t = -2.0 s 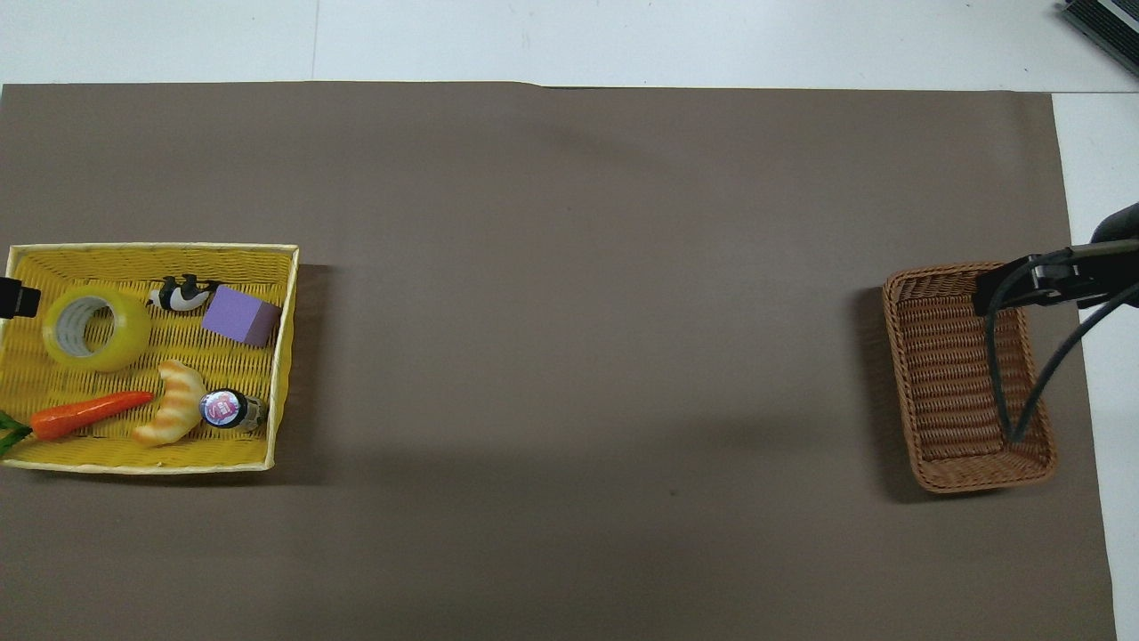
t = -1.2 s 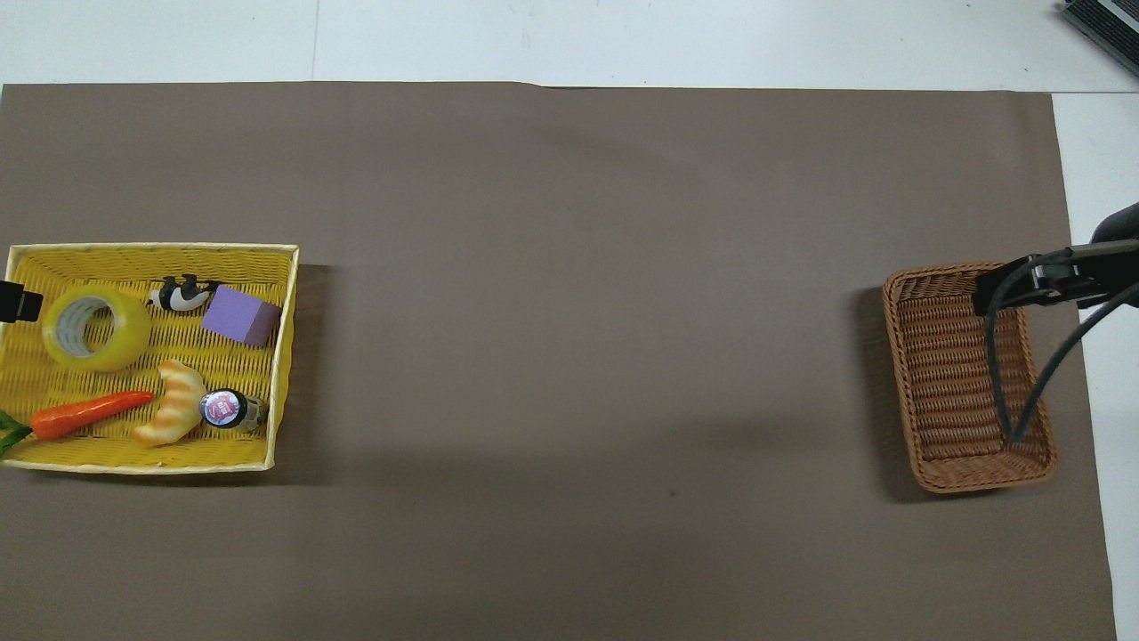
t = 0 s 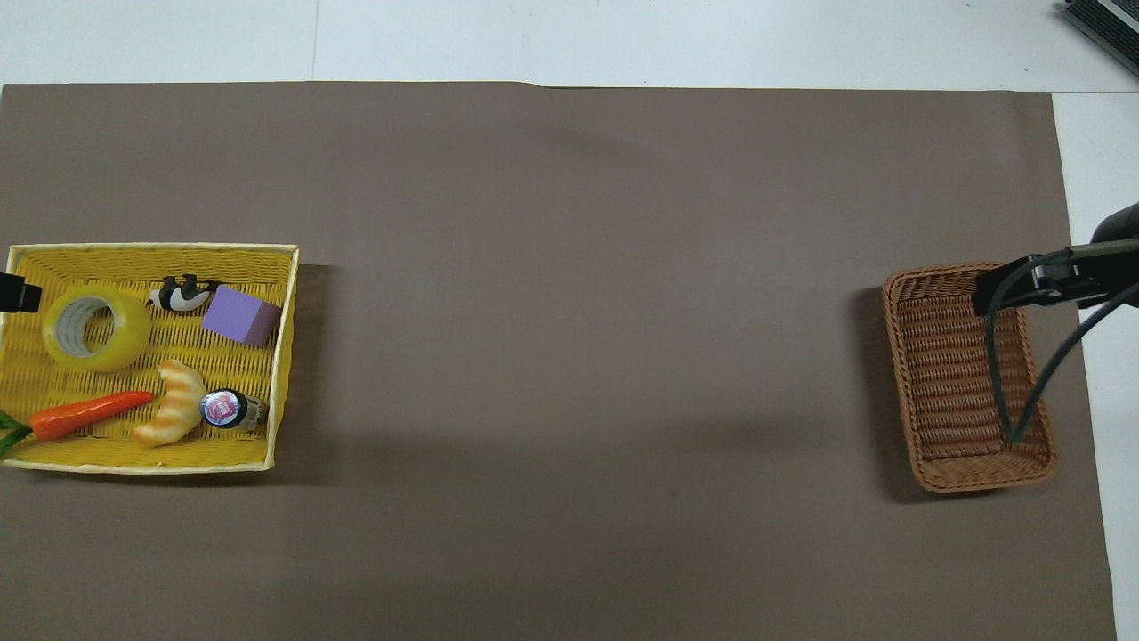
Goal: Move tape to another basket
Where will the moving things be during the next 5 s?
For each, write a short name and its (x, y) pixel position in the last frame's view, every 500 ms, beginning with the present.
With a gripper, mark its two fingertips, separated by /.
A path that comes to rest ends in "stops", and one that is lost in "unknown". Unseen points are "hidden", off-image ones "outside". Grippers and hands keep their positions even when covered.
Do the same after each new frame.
yellow tape roll: (96, 328) (96, 328) (96, 328) (96, 328) (96, 328) (97, 327) (108, 326) (137, 325) (278, 318) (423, 321) (531, 332)
robot's left gripper: (26, 297)/outside outside (29, 294)/outside (74, 307)/(5, 295) (99, 321)/(35, 309) (83, 323)/(61, 317) (65, 314)/(50, 310) (106, 316)/(91, 311) (250, 308)/(235, 306) (397, 320)/(382, 321) (513, 338)/(498, 341)
robot's right gripper: (1083, 300)/(986, 306) (1083, 300)/(986, 306) (1083, 300)/(986, 306) (1083, 300)/(986, 306) (1083, 300)/(986, 306) (1083, 300)/(986, 306) (1082, 305)/(985, 312) (1081, 306)/(984, 312) (1059, 306)/(967, 311) (961, 315)/(881, 321) (814, 331)/(751, 346)

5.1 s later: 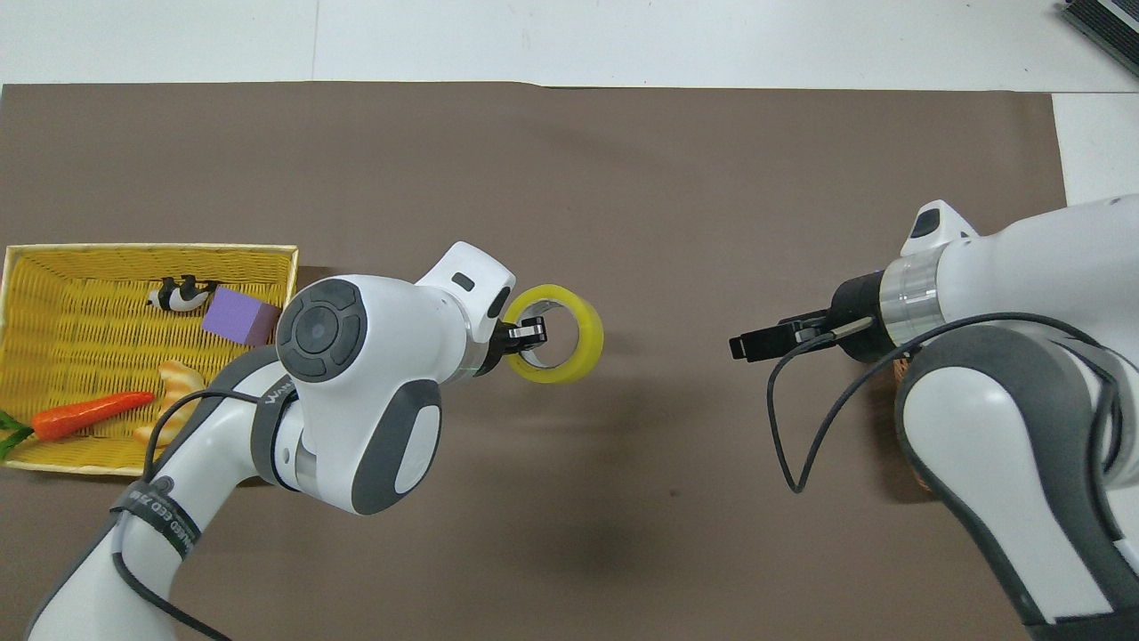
yellow tape roll: (553, 335) (619, 340) (635, 347) (644, 345) (642, 344) (636, 342) (644, 348) (693, 351) (751, 359) (811, 367) (891, 372)
robot's left gripper: (531, 339)/(516, 342) (594, 345)/(579, 350) (616, 351)/(601, 355) (619, 350)/(604, 354) (619, 346)/(604, 351) (630, 328)/(591, 342) (571, 297)/(506, 323) (396, 289)/(323, 294) (182, 248)/(93, 239) (70, 274)/outside (62, 292)/outside
robot's right gripper: (793, 333)/(734, 350) (741, 329)/(698, 339) (714, 313)/(674, 315) (696, 309)/(656, 308) (672, 306)/(648, 306) (666, 310)/(641, 308) (668, 316)/(643, 315) (728, 313)/(702, 313) (795, 327)/(763, 327) (886, 331)/(846, 332) (1002, 343)/(958, 341)

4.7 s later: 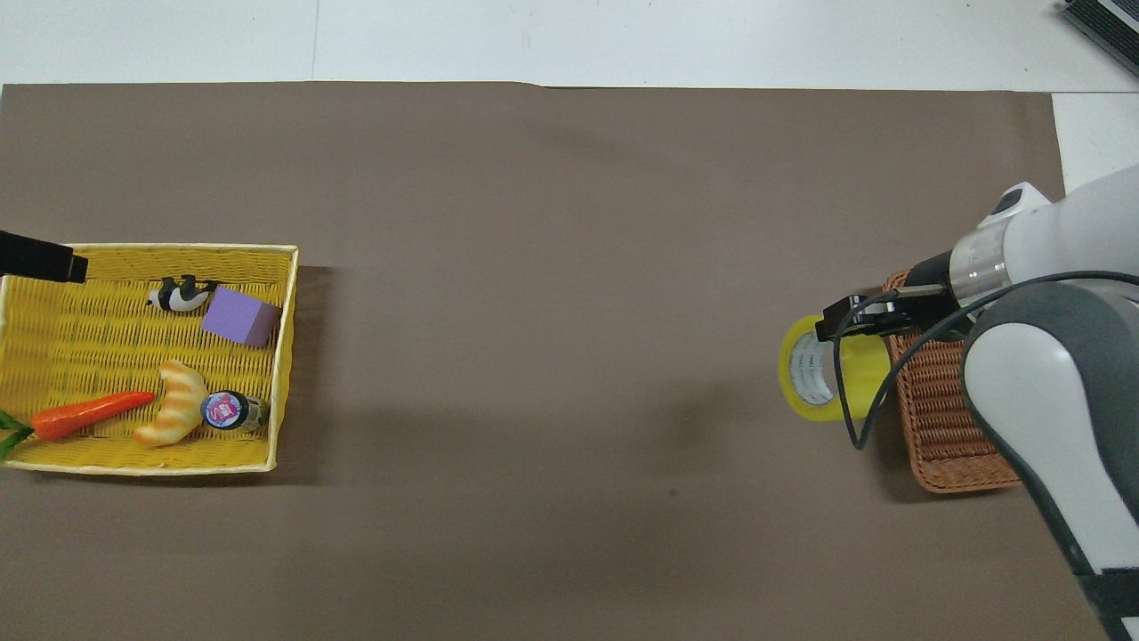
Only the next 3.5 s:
yellow tape roll: (835, 369) (924, 374) (990, 392) (978, 401) stops
robot's right gripper: (929, 331)/(887, 331) (1025, 349)/(981, 345) (1033, 371)/(991, 366) (1035, 374)/(970, 366) (1052, 302)/(974, 301) (1018, 265)/(932, 264) (1057, 296)/(958, 298) (1088, 307)/(984, 308)

